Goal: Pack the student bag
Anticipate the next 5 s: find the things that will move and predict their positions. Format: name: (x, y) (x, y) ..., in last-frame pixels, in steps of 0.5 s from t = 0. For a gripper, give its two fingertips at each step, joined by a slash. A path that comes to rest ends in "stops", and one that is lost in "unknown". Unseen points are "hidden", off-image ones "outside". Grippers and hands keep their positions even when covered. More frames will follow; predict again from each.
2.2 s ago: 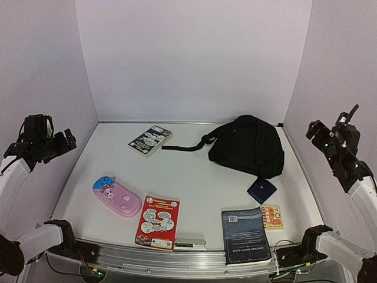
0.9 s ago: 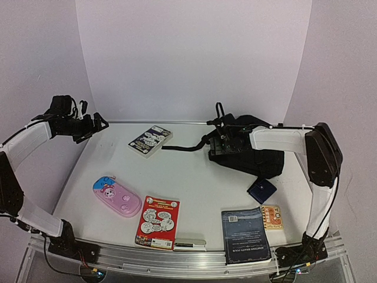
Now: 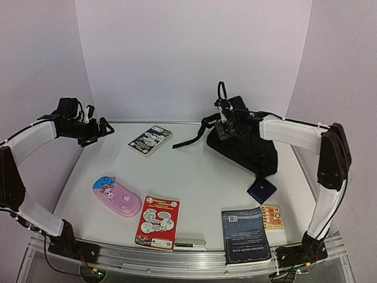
black backpack: (244, 144) (199, 163) (194, 170) stops
left gripper: (111, 133)/(114, 131) (114, 133)/(117, 131) (125, 147)/(140, 137) (147, 158)/(156, 147) (156, 164)/(164, 157) (160, 162)/(163, 160) (161, 163)/(163, 161) (162, 165)/(164, 163) stops
right gripper: (220, 139)/(218, 136) (184, 163)/(182, 159) (188, 167)/(182, 151) (178, 171)/(175, 158) (170, 172)/(167, 163) (169, 175)/(167, 169) (174, 181)/(173, 177) (181, 197)/(179, 193) (176, 202)/(173, 197) (173, 189)/(170, 183) (176, 186)/(174, 181)

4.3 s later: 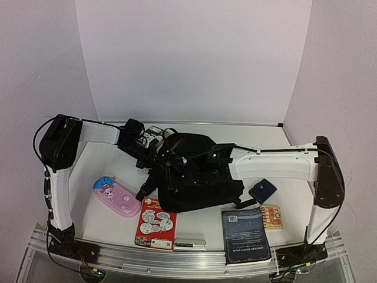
navy blue wallet: (262, 190) (262, 190) (262, 190) (262, 190) (262, 190) (262, 190) (262, 190) (262, 190) (261, 190) (258, 186) (249, 143)
left gripper: (163, 167)/(164, 165) (163, 166)/(165, 164) (163, 165)/(165, 163) (163, 165)/(165, 163) (157, 158)/(164, 155) (152, 151)/(162, 146) (148, 148)/(161, 142) (148, 149)/(161, 143) (148, 149)/(161, 143) (150, 150)/(161, 144) (172, 147)/(178, 141)
right gripper: (171, 190)/(169, 185) (174, 187)/(172, 182) (177, 184)/(176, 179) (180, 179)/(175, 172) (217, 182)/(212, 175) (254, 186)/(249, 179) (271, 189)/(267, 183) (271, 192)/(267, 186) (269, 191)/(267, 187) (268, 185)/(266, 182) (259, 142)/(259, 139)

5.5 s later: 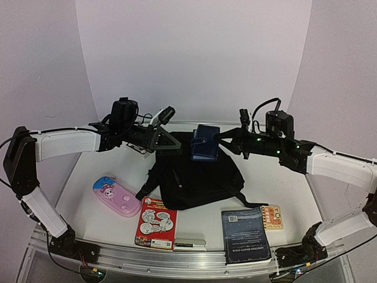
navy blue wallet: (205, 143) (194, 144) (181, 143) (163, 139) (153, 141) (153, 141) (155, 144) (160, 152) (163, 167) (167, 171) (169, 172)
left gripper: (179, 149)/(181, 144) (179, 148)/(181, 144) (174, 146)/(175, 142) (157, 140)/(159, 137) (150, 142)/(152, 140) (150, 142)/(152, 140) (153, 145)/(155, 143) (158, 154)/(159, 152) (160, 169)/(162, 166) (166, 171)/(168, 169) (170, 174)/(173, 171)
right gripper: (216, 140)/(215, 136) (204, 139)/(203, 136) (196, 141)/(195, 137) (195, 145)/(195, 139) (179, 171)/(177, 162) (179, 184)/(175, 174) (179, 185)/(177, 178) (179, 181)/(177, 177) stops

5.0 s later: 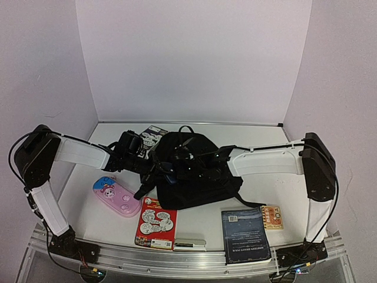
left gripper: (170, 174)/(173, 171) (171, 174)/(173, 171) (170, 174)/(173, 170) (168, 176)/(173, 170) (171, 183)/(175, 178) (175, 193)/(179, 189) (174, 190)/(177, 188) (173, 188)/(175, 186) (173, 183)/(175, 182) (173, 183)/(175, 181) (173, 179)/(175, 177)
right gripper: (178, 179)/(176, 175) (177, 179)/(175, 175) (176, 180)/(174, 176) (178, 178)/(176, 172) (187, 176)/(183, 165) (198, 178)/(196, 166) (201, 178)/(199, 166) (208, 188)/(203, 175) (194, 208)/(189, 187) (181, 217)/(170, 199) (181, 216)/(174, 204)

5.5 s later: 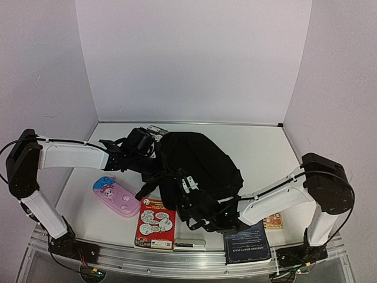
black backpack: (194, 172) (194, 172) (193, 172) (192, 172) (191, 172) (191, 172) (192, 171) (193, 170) (173, 121) (190, 146) (205, 166)
left gripper: (173, 175)/(174, 173) (171, 171)/(173, 169) (164, 160)/(166, 159) (159, 159)/(168, 151) (145, 141)/(158, 130) (152, 158)/(159, 151) (156, 156)/(161, 149) (158, 147)/(161, 144) (166, 95)/(168, 92) (203, 139)/(205, 137) (191, 165)/(196, 161)
right gripper: (181, 215)/(178, 208) (185, 216)/(183, 208) (187, 217)/(184, 209) (191, 223)/(181, 203) (193, 186)/(186, 165) (211, 174)/(208, 157) (223, 174)/(216, 156) (230, 171)/(222, 152) (231, 168)/(224, 150) (239, 165)/(235, 148) (245, 171)/(242, 154)

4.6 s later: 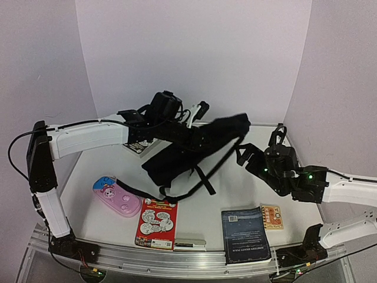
black backpack: (193, 150) (207, 169) stops
left gripper: (209, 147)/(210, 144) (188, 168)/(193, 163) (177, 174)/(183, 169) (166, 181)/(173, 174) (164, 181)/(167, 177) stops
right gripper: (240, 165)/(237, 148) (246, 172)/(243, 155) (229, 186)/(227, 175) (211, 202)/(209, 195) (203, 208)/(201, 204) (200, 207)/(200, 204) (203, 206)/(202, 202) (207, 204)/(206, 199) (203, 208)/(201, 204) (202, 207)/(200, 203) (199, 207)/(198, 205)

